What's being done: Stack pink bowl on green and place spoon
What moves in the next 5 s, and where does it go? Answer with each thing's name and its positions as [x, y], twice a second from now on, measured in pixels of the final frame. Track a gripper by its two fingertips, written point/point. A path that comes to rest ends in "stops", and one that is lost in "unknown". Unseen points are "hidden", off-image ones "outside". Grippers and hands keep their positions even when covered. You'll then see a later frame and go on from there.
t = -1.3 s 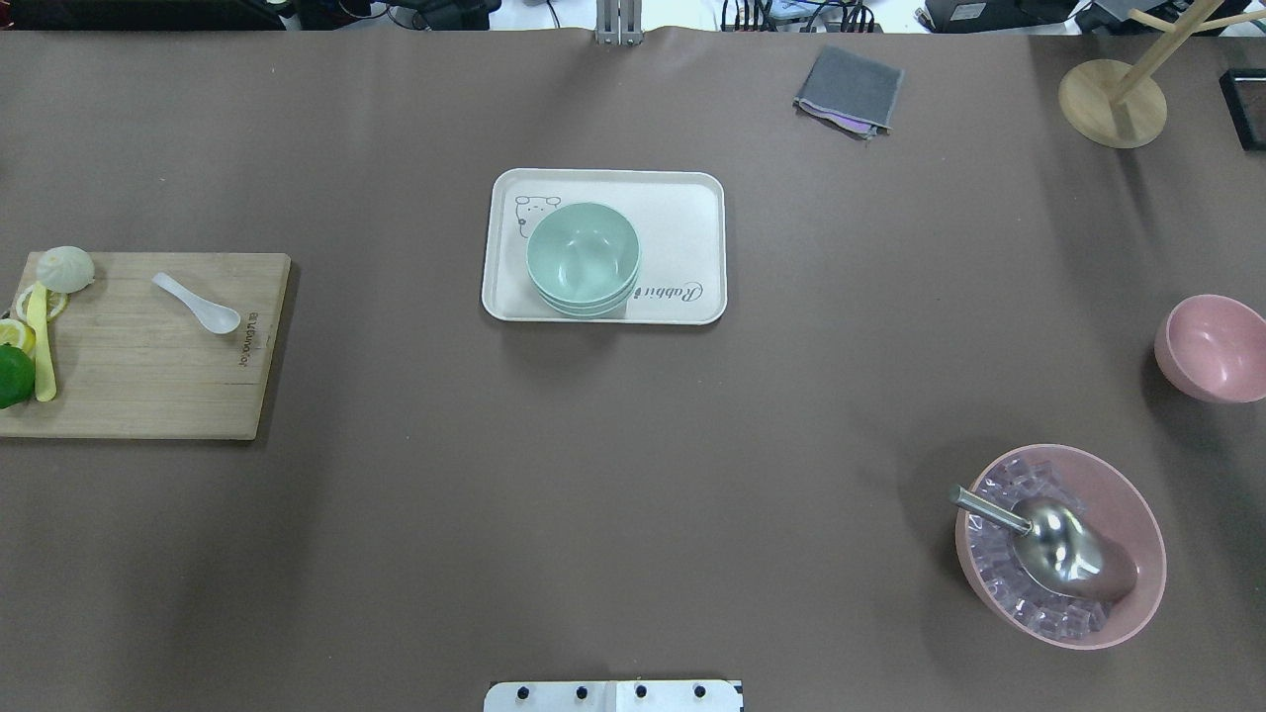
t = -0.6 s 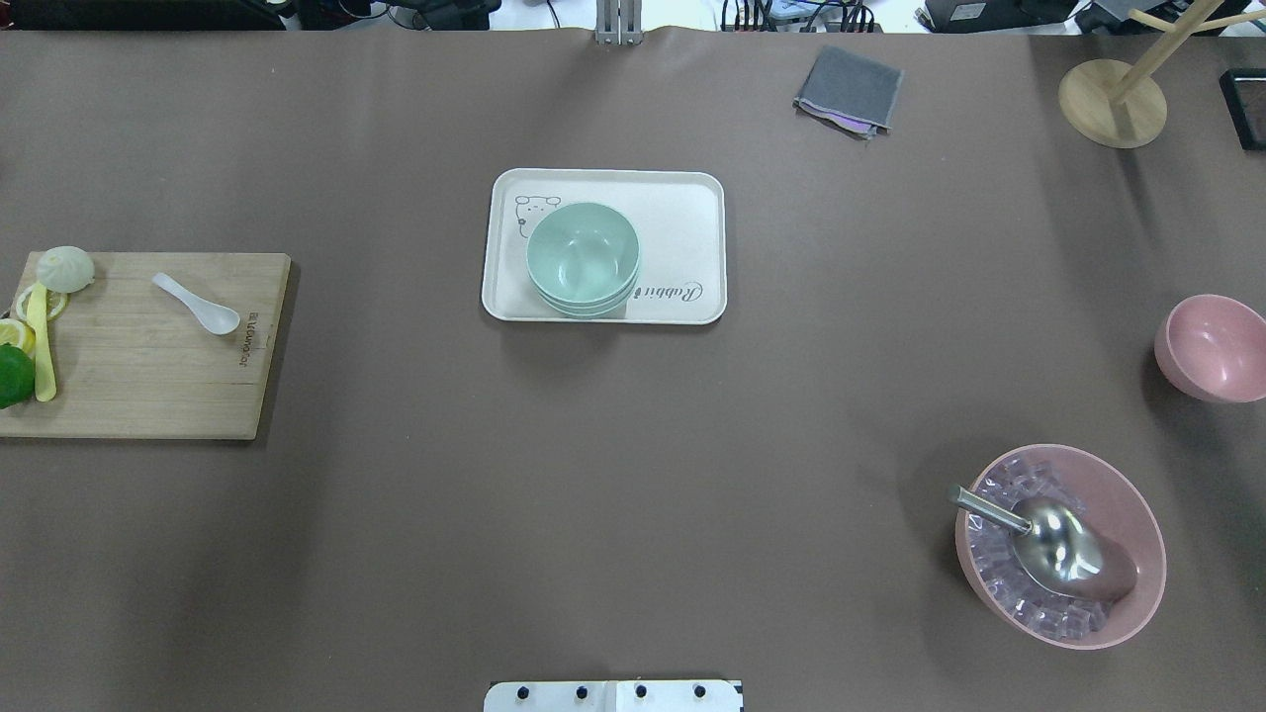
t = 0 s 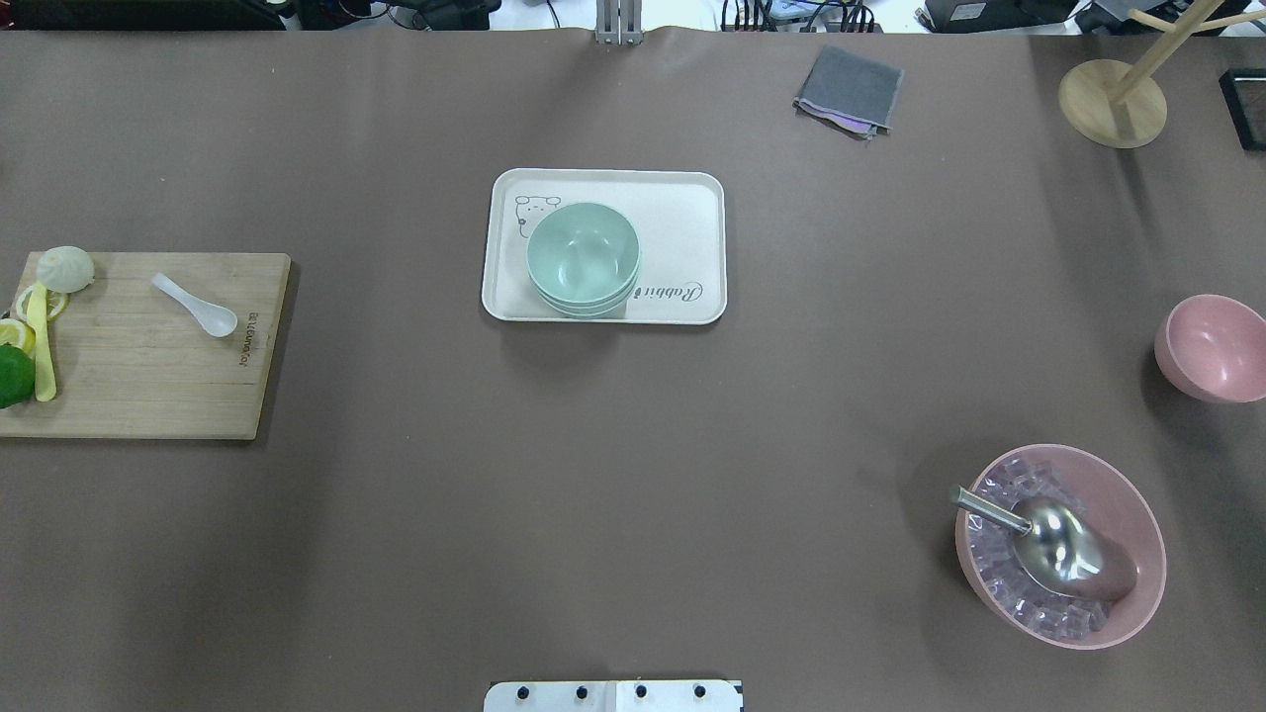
small pink bowl: [1213, 348] [1213, 348] [1213, 348] [1213, 348] [1213, 348] [1213, 348] [1213, 348] [1208, 349] [1175, 329] [1072, 267] [879, 222]
robot's left gripper: outside outside outside outside outside outside outside outside outside outside/[18, 279] [55, 282]/[127, 266]
robot's right gripper: outside outside outside [1257, 263]/outside [1245, 296]/outside [1228, 311]/outside [1228, 333]/outside [1232, 345]/outside [1240, 337]/[1244, 336] [1124, 272]/[1128, 272] [929, 226]/[933, 227]

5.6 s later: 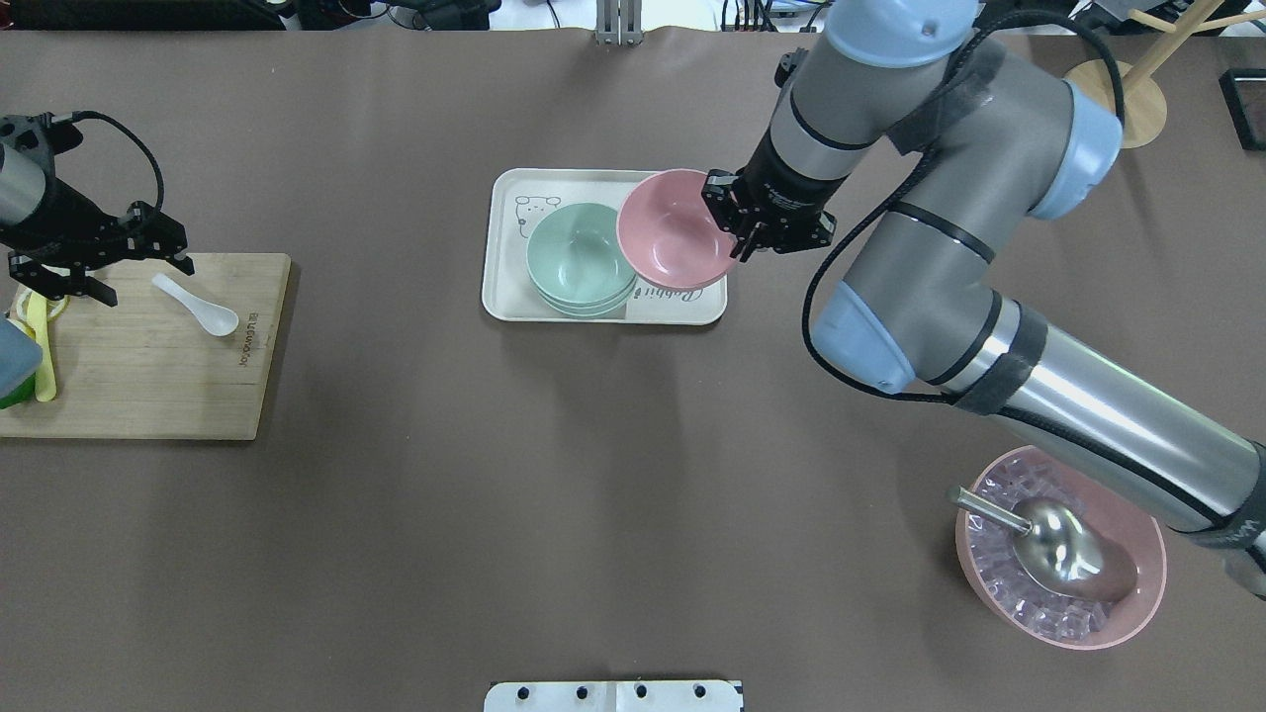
small pink bowl: [677, 229] [600, 217] [571, 214] [566, 215] [562, 217] [560, 218] [572, 236] [580, 247] stops
white spoon: [202, 307] [202, 307] [202, 307] [202, 307] [202, 307] [199, 317] [224, 308] [315, 260] [463, 243] [562, 244] [569, 253]
robot's left gripper: [120, 296]/[188, 271] [131, 303]/[203, 276] [136, 310]/[207, 282] [138, 319]/[207, 289] [167, 315]/[226, 286] [180, 314]/[215, 297] [206, 308]/[220, 301] [307, 254]/[320, 246] [460, 240]/[474, 231] [545, 236]/[558, 228] [547, 233]/[569, 219]
robot's right gripper: [737, 254]/[741, 255] [651, 248]/[655, 250] [623, 246]/[627, 249] [618, 248]/[622, 250] [616, 249]/[620, 251] [615, 250]/[619, 252] [602, 225]/[635, 245] [694, 186]/[763, 228] [867, 184]/[938, 216] [915, 192]/[986, 220] [929, 190]/[1000, 218]

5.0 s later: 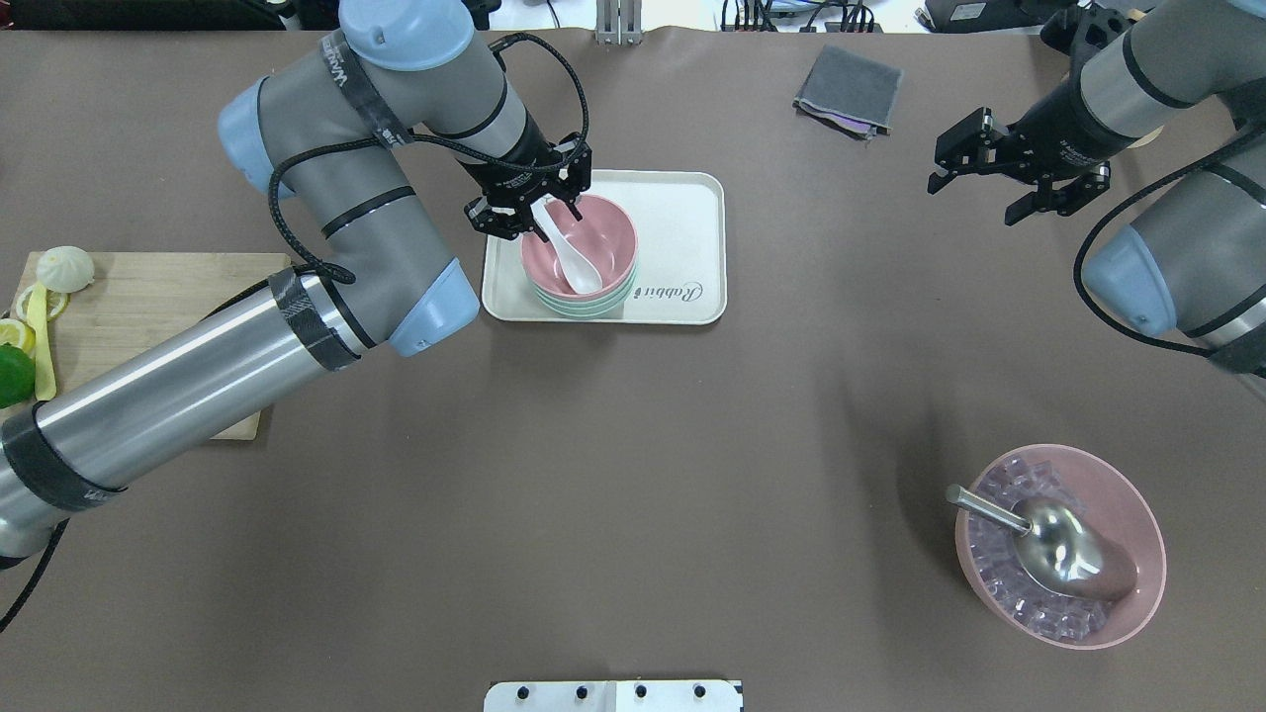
robot's left gripper: [546, 234]/[570, 217] [411, 251]/[478, 207] [171, 263]/[258, 244] outside outside outside outside outside outside outside outside
robot's right gripper: [929, 190]/[1000, 219] [946, 194]/[1017, 222] [1053, 205]/[1125, 222] [1196, 231]/outside outside outside outside stops

